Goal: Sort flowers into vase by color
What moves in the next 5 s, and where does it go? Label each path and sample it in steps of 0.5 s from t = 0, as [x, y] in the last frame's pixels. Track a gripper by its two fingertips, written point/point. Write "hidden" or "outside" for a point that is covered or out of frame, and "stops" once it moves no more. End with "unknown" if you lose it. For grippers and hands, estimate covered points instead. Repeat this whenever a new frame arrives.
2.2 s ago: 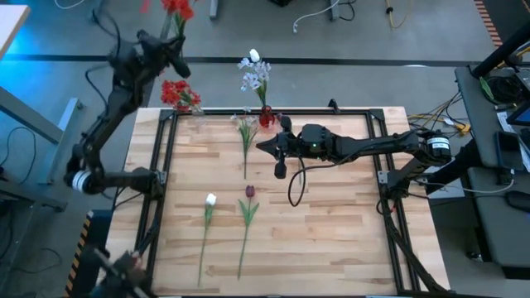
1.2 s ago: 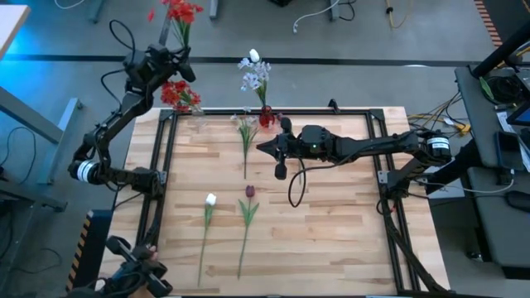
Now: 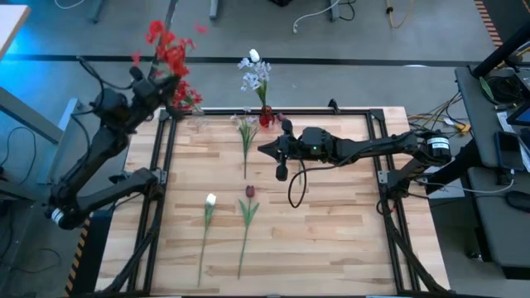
red flower sprig: [170, 65] [180, 73] [191, 67] [210, 80] [209, 82] [195, 78] [181, 73] [187, 76] [192, 78] [196, 78] [197, 79]
robot's left gripper: [180, 76]/[180, 76] [179, 91]/[179, 91] [193, 83]/[193, 83] [211, 85]/[211, 85] [198, 104]/[198, 104] [179, 100]/[179, 100] [187, 89]/[187, 89] [193, 87]/[193, 87] stops

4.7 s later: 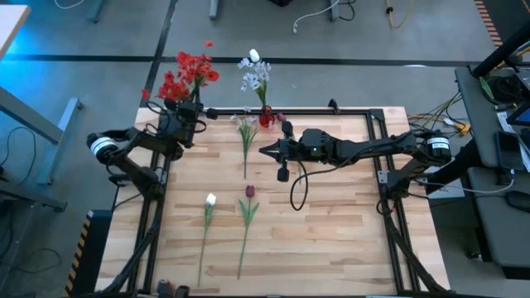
red flower sprig: [196, 78] [197, 80] [199, 81] [190, 78] [194, 80] [192, 87] [191, 92] [189, 93] [187, 94] [192, 94] [196, 95]
robot's left gripper: [199, 88]/[199, 88] [194, 88]/[198, 89] [194, 88]/[200, 90] [198, 89]/[198, 89] [194, 89]/[200, 89] [195, 90]/[200, 91] [195, 91]/[203, 93] [191, 93]/[201, 97] [186, 94]/[197, 98] [192, 97]/[202, 103] [186, 104]/[196, 111]

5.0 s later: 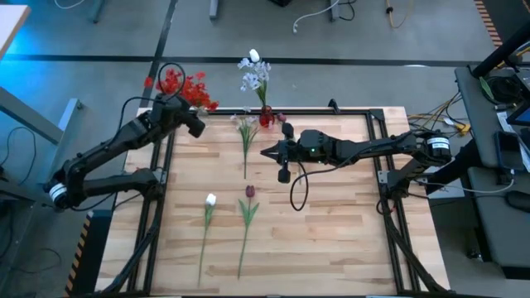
white flower sprig: [245, 137] [245, 137] [245, 137] [245, 137] [245, 137] [246, 139] [247, 146] [248, 153] [248, 155] [248, 153] [253, 135]
robot's left gripper: [186, 104]/[196, 111] [188, 117]/[198, 124] [202, 130]/[209, 135] [206, 133]/[210, 137] [205, 135]/[208, 137] stops
robot's right gripper: [261, 153]/[261, 152] [261, 153]/[261, 153] [258, 156]/[259, 155] [246, 154]/[249, 148] [246, 149]/[253, 144] [243, 151]/[250, 147] [258, 159]/[258, 159] [264, 163]/[264, 161] [256, 164]/[260, 156] [259, 162]/[259, 161] [260, 149]/[260, 149]

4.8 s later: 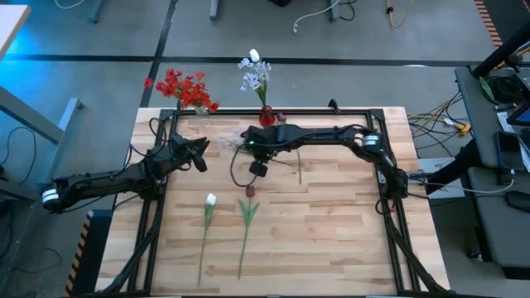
white flower sprig: [247, 148] [263, 115] [278, 87] [269, 77] [265, 78] [263, 81] [262, 87] [265, 91] [266, 94] [268, 98] [269, 101]
robot's right gripper: [257, 155]/[258, 155] [269, 132]/[269, 132] [278, 98]/[278, 97] [265, 85]/[265, 85] [264, 87]/[264, 87] [263, 91]/[265, 88] [262, 97]/[266, 91] [265, 100]/[270, 92] [269, 101]/[276, 92] [278, 103]/[285, 93] [297, 111]/[304, 101]

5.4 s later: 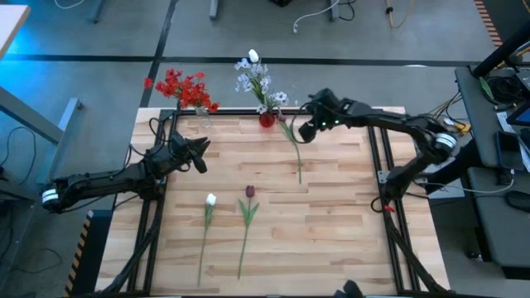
dark purple tulip: [292, 142] [292, 142] [294, 143] [291, 147] [265, 132] [233, 103] [224, 81] [218, 63] [219, 65] [217, 66] [210, 67]
robot's right gripper: [300, 129]/[308, 123] [290, 138]/[297, 133] [292, 137]/[293, 137] [297, 143]/[297, 143] [264, 133]/[264, 132] [231, 96]/[231, 96] [222, 57]/[222, 57] [221, 55]/[222, 55] [223, 61]/[223, 61] [221, 64]/[221, 64] [212, 63]/[212, 62]

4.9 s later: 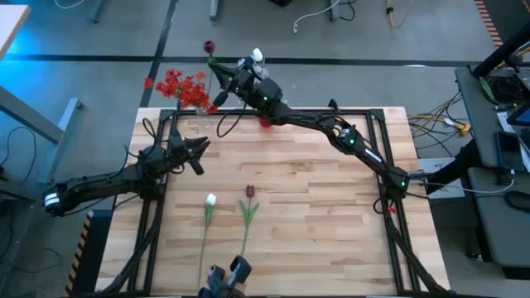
dark purple tulip: [210, 67] [210, 67] [216, 86] [218, 100] [214, 106] [212, 107] [212, 107] [216, 116] [220, 127] [222, 131] [222, 131]
robot's left gripper: [207, 138]/[209, 141] [205, 136]/[207, 138] [196, 119]/[197, 119] [193, 102]/[193, 102] [193, 102]/[193, 102] [202, 104]/[202, 104] [196, 97]/[196, 97] [194, 111]/[194, 111] [206, 130]/[206, 130] [214, 131]/[215, 137] [223, 128]/[223, 134]
robot's right gripper: [214, 63]/[214, 63] [214, 64]/[214, 64] [221, 84]/[221, 84] [221, 98]/[221, 97] [216, 103]/[216, 103] [215, 104]/[215, 104] [215, 105]/[215, 104] [214, 115]/[214, 115] [221, 127]/[221, 126] stops

